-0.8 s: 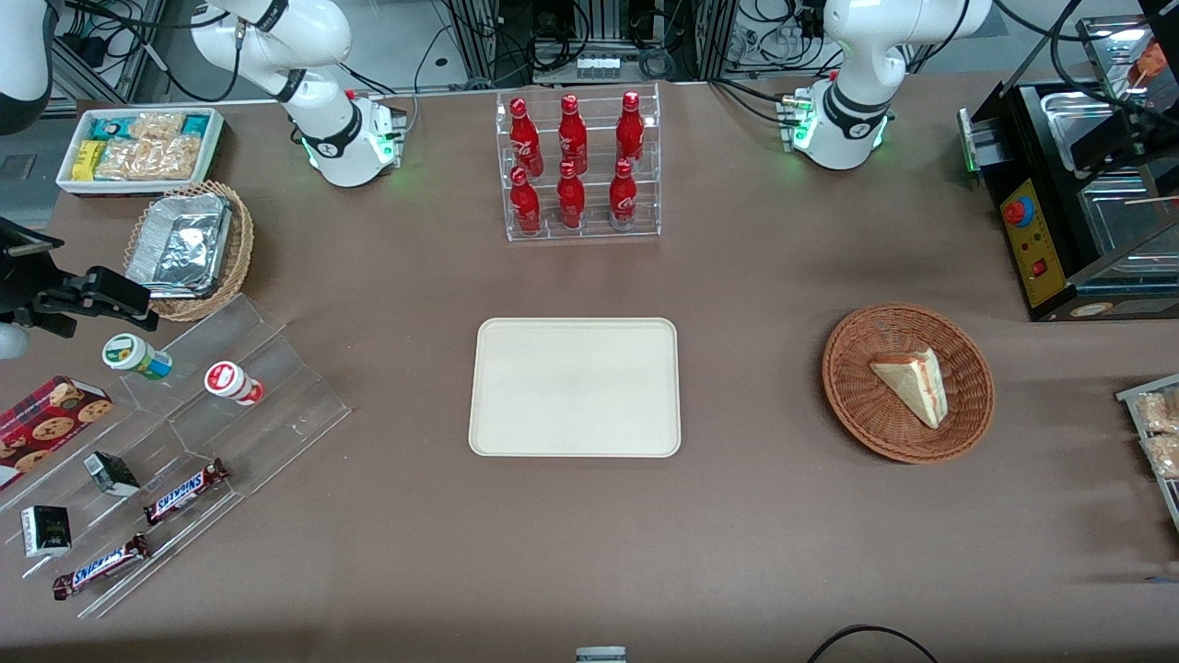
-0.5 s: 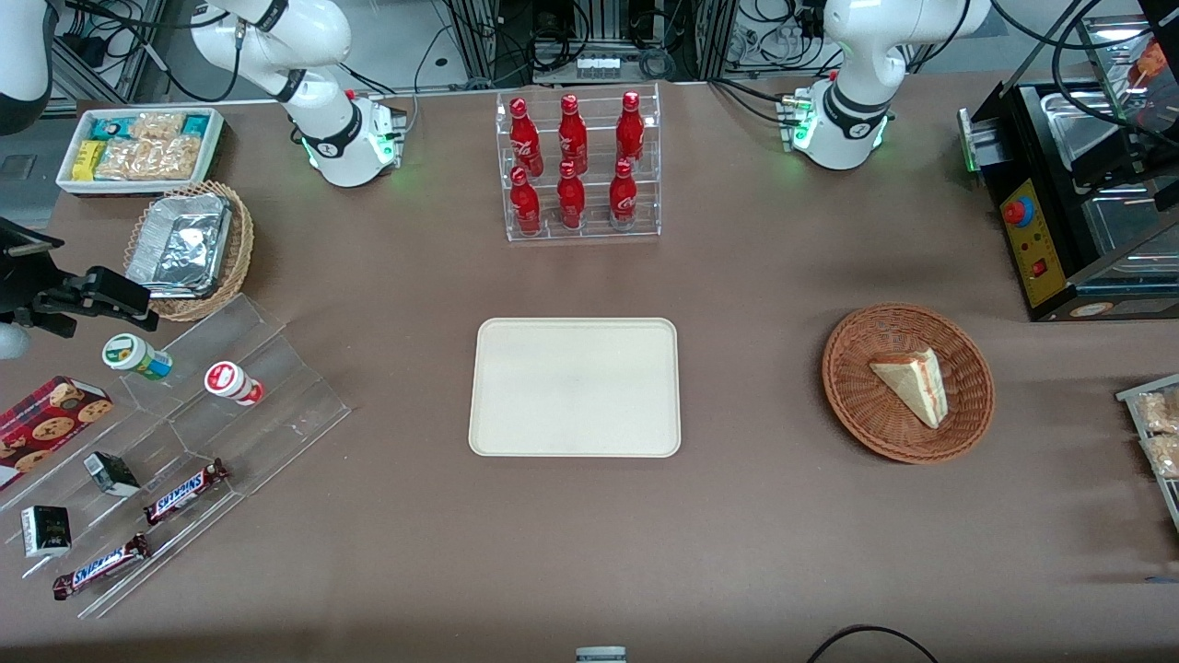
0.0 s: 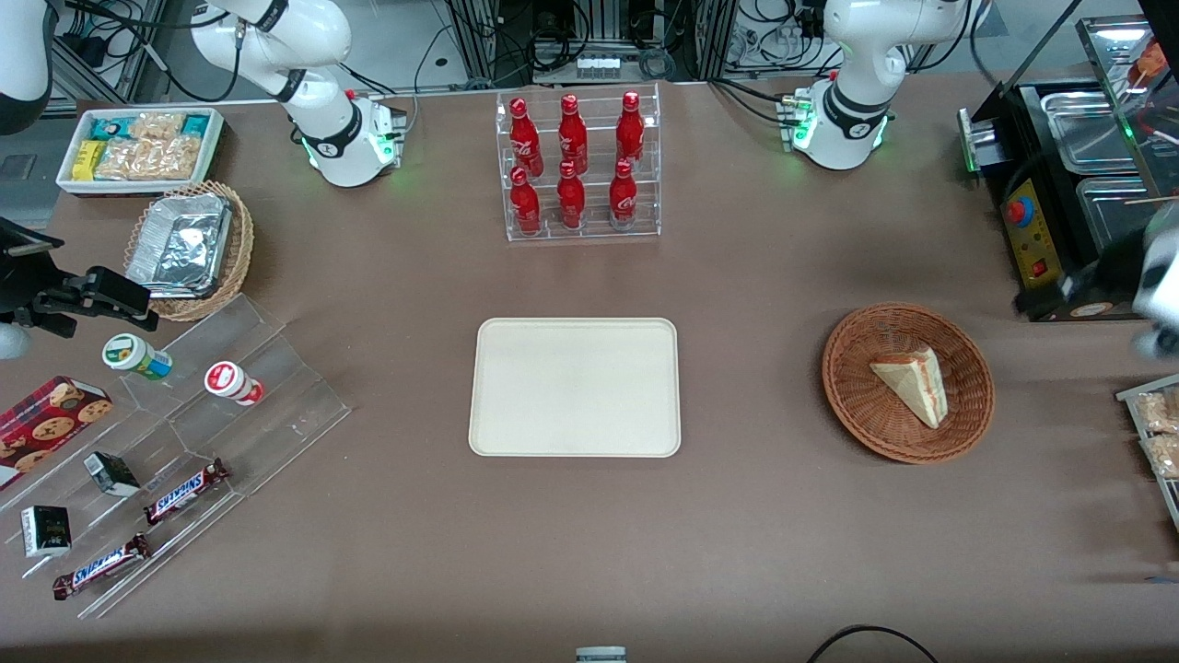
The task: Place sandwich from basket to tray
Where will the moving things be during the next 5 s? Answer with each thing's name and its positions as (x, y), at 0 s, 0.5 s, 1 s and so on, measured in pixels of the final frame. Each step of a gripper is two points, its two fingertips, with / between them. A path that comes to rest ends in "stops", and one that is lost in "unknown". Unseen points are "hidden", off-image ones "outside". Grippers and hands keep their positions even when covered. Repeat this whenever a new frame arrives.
triangular sandwich: (916, 385) (916, 385) (916, 385) (916, 385) (916, 383) (878, 364) (768, 355) (651, 374) (633, 379) stops
gripper: (1018, 307)/(1084, 289) (951, 397)/(988, 359) (921, 404)/(948, 365) (906, 392)/(931, 355) (903, 384)/(915, 366) (908, 344)/(915, 337) (757, 315)/(766, 312) (647, 344)/(655, 343) (633, 360)/(641, 360) (617, 364)/(651, 361) (617, 351)/(673, 345)

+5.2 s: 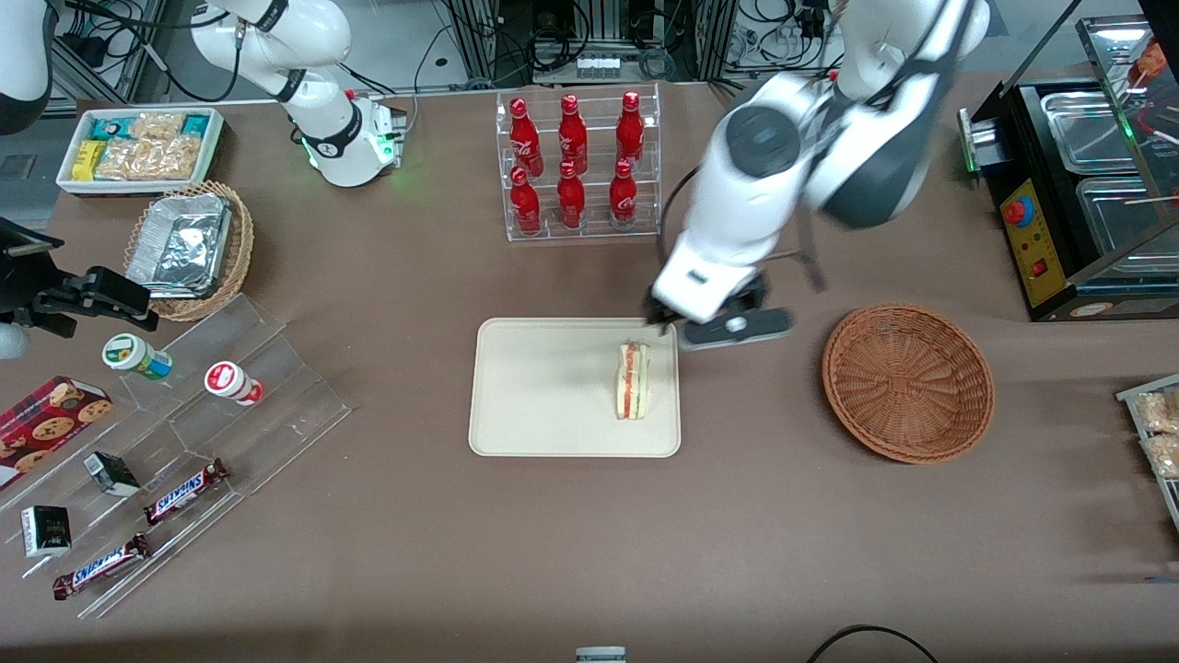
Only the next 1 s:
gripper: (664, 330)/(726, 321) (813, 283)/(885, 278) (960, 277)/(1031, 267)

